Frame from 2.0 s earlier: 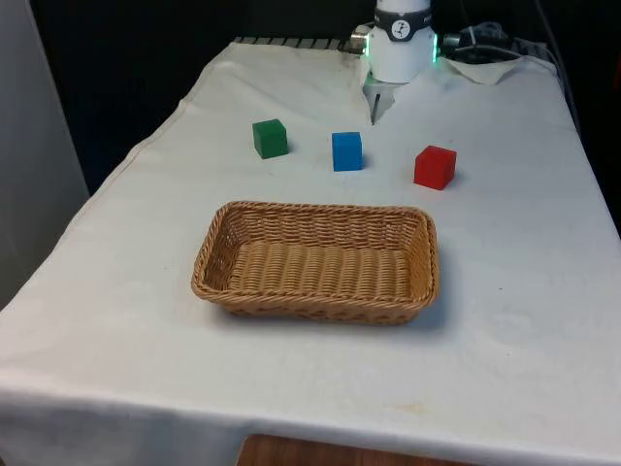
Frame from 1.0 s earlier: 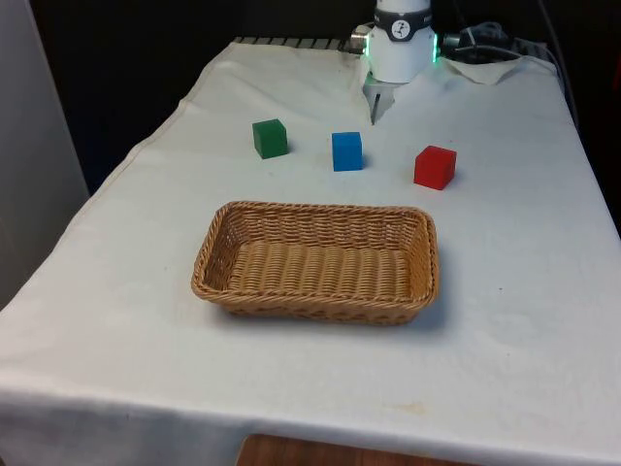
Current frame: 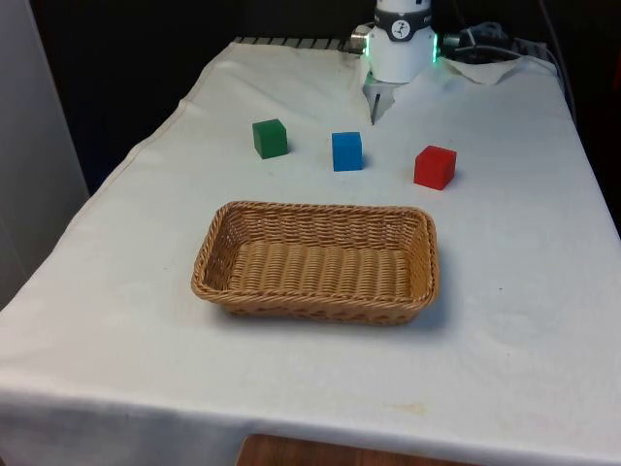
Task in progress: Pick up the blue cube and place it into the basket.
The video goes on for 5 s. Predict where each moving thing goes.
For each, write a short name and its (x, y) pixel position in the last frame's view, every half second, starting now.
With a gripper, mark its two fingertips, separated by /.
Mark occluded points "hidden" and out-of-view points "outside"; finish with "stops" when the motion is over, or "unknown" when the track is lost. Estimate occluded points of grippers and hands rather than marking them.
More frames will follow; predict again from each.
black two-finger gripper: outside (352, 22)/(416, 23) (343, 53)/(405, 54) (331, 86)/(391, 86) (318, 109)/(376, 108) (307, 127)/(363, 126) (314, 133)/(369, 132) (316, 146)/(369, 145) (319, 150)/(369, 149) (328, 154)/(361, 153) (324, 152)/(357, 151)

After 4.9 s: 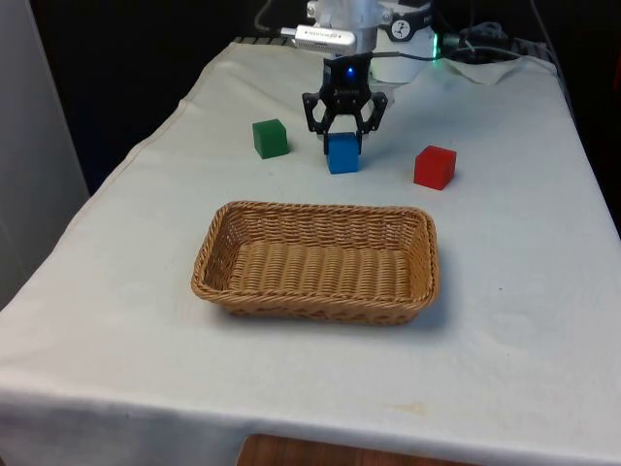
blue cube: (343, 153) (334, 143) (325, 133) (316, 122) (307, 118) (298, 114) (293, 132) (292, 162) (298, 200) (307, 232) (314, 255)
black two-finger gripper: (326, 154)/(359, 153) (316, 144)/(351, 144) (306, 134)/(343, 134) (296, 123)/(336, 124) (285, 119)/(328, 121) (275, 114)/(320, 117) (269, 133)/(317, 136) (268, 164)/(316, 166) (274, 200)/(321, 203) (283, 232)/(330, 234) (289, 252)/(339, 253)

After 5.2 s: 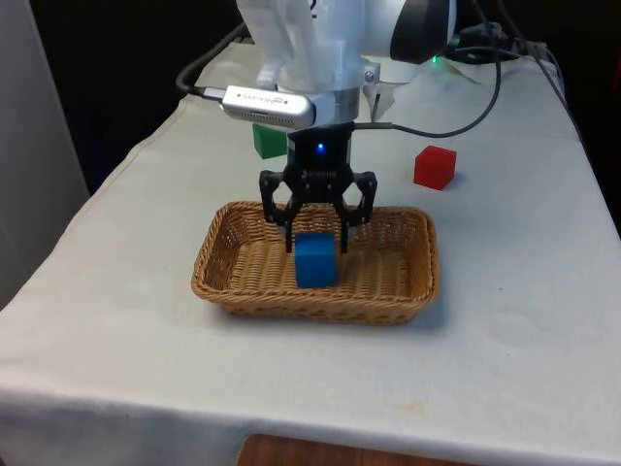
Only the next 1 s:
black two-finger gripper: (288, 252)/(343, 252) (278, 247)/(352, 248) (276, 213)/(353, 213)

